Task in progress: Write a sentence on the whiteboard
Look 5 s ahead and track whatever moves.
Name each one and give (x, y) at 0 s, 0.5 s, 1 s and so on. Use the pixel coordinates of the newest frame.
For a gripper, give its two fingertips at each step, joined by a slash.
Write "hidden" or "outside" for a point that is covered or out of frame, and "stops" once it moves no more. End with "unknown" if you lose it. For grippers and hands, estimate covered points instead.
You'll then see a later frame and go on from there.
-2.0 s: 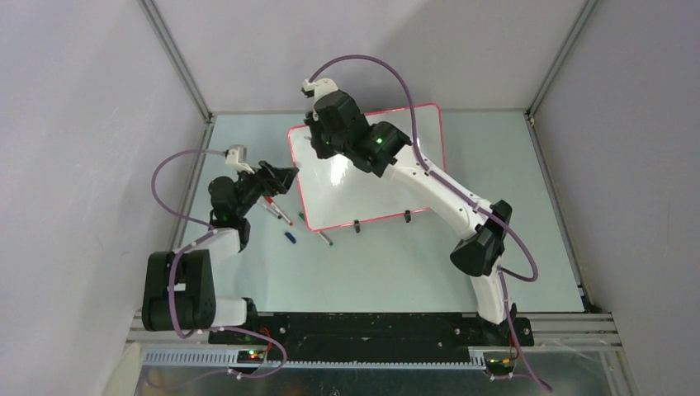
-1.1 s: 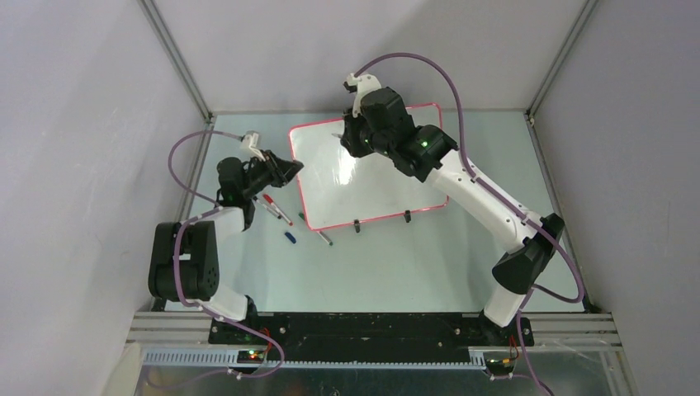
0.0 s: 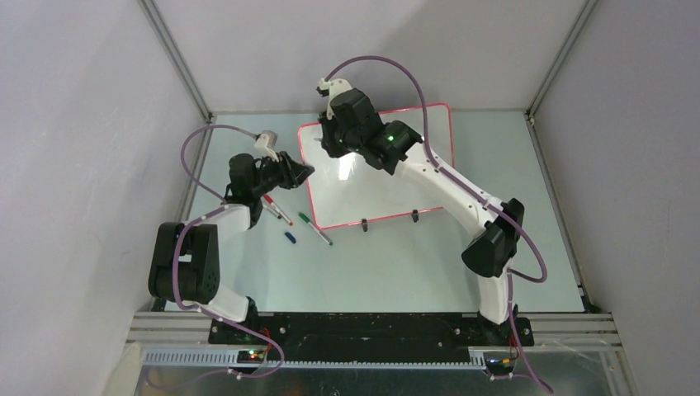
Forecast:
uncapped blue marker: (329, 141) (325, 143) (321, 142) (322, 142) (326, 143) (325, 146) (323, 149) (328, 150) (348, 152) (364, 160) (371, 168)
robot's left gripper: (307, 168)/(313, 169) (307, 169)/(313, 170) (306, 168)/(312, 169) (307, 168)/(311, 169) (307, 168)/(310, 169) (307, 168)/(310, 169) (307, 168)/(310, 169) (308, 169)/(311, 169) (310, 169)/(313, 170) (317, 173)/(320, 173) (321, 183)/(328, 185)
robot's right gripper: (325, 143)/(327, 143) (319, 145)/(322, 144) (317, 144)/(319, 142) (319, 143)/(321, 142) (322, 145)/(324, 143) (321, 152)/(323, 151) (320, 151)/(322, 150) (325, 158)/(327, 156) (343, 148)/(345, 147) (357, 158)/(360, 157) (363, 168)/(366, 167)

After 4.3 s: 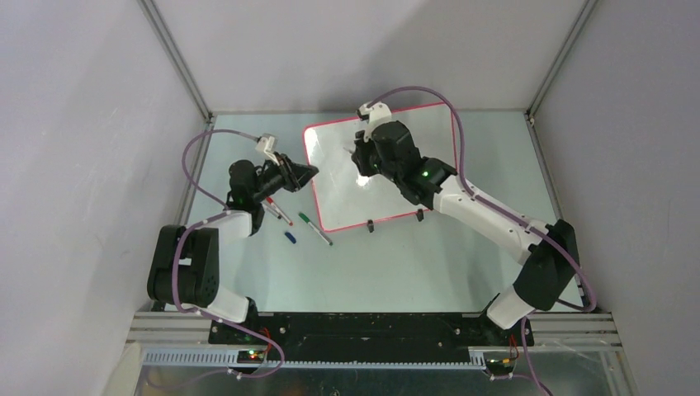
red-framed whiteboard: (384, 166) (384, 167) (385, 169) (384, 170) (382, 175) (382, 175) (382, 175) (382, 176) (386, 184) (391, 192) (392, 194)
uncapped blue marker: (362, 158) (369, 165) (375, 173) (381, 179) (398, 171) (478, 147) hidden hidden hidden hidden hidden
robot's left gripper: (314, 169)/(318, 170) (319, 179)/(324, 181) (325, 185)/(327, 186) (329, 190)/(329, 190) (330, 201)/(330, 201) (329, 203)/(333, 205) (328, 203)/(333, 205) (329, 201)/(332, 202) (333, 204)/(334, 204) (338, 208)/(342, 210) (317, 204)/(332, 211)
robot's right gripper: (354, 156)/(357, 155) (360, 166)/(363, 165) (369, 177)/(372, 177) (372, 179)/(374, 178) (387, 169)/(389, 169) (477, 145)/(479, 146) (470, 133)/(472, 135) (446, 154)/(447, 155) (454, 168)/(455, 169) (466, 170)/(466, 172) (489, 154)/(490, 156)

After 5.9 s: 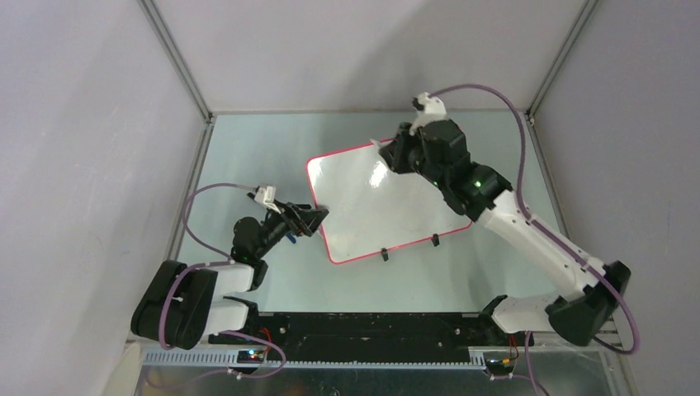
uncapped blue marker: (386, 150) (338, 150) (343, 185) (344, 183) (343, 182) (340, 186) (339, 186) (338, 186) (338, 187) (334, 186) (332, 182)
robot's right gripper: (382, 149)/(385, 149) (328, 156)/(330, 154) (339, 190)/(341, 188) (338, 179)/(340, 177) (342, 181)/(344, 180) (338, 189)/(340, 187) stops

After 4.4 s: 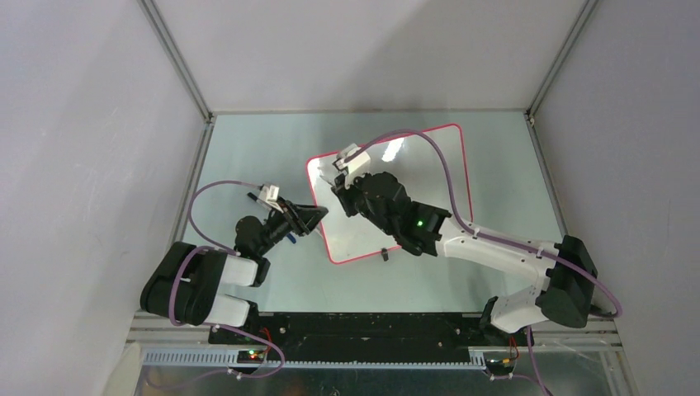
robot's right gripper: (334, 187)/(336, 185) (334, 188)/(337, 186) (324, 182)/(326, 180) (321, 180)/(323, 178) (326, 180)/(328, 178) (327, 182)/(330, 180) (328, 184)/(330, 182) (326, 176)/(329, 174) (326, 171)/(328, 170) (328, 169)/(330, 167) (331, 175)/(333, 173)

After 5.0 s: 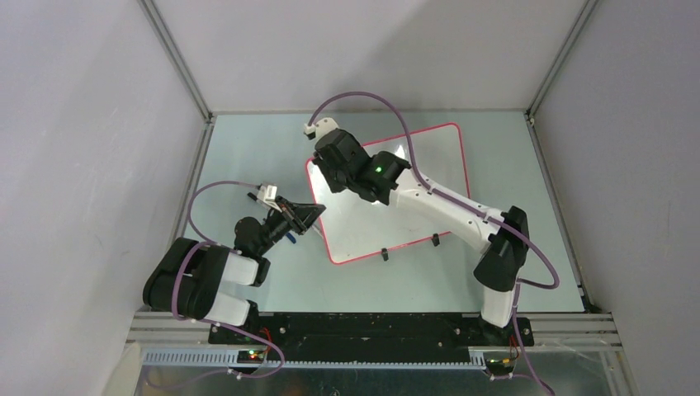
robot's left gripper: (323, 205)/(324, 206) (323, 205)/(324, 206) (323, 205)/(324, 205) (323, 205)/(324, 205) (323, 205)/(324, 205) (323, 205)/(324, 206) (320, 203)/(325, 206) (300, 196)/(319, 202) (283, 192)/(305, 191) (289, 192)/(311, 196) (295, 193)/(314, 199)
robot's right gripper: (332, 176)/(334, 174) (334, 179)/(337, 178) (336, 173)/(339, 171) (335, 166)/(337, 165) (336, 167)/(338, 166) (342, 176)/(345, 174) (344, 173)/(347, 172) (358, 170)/(360, 169) stops

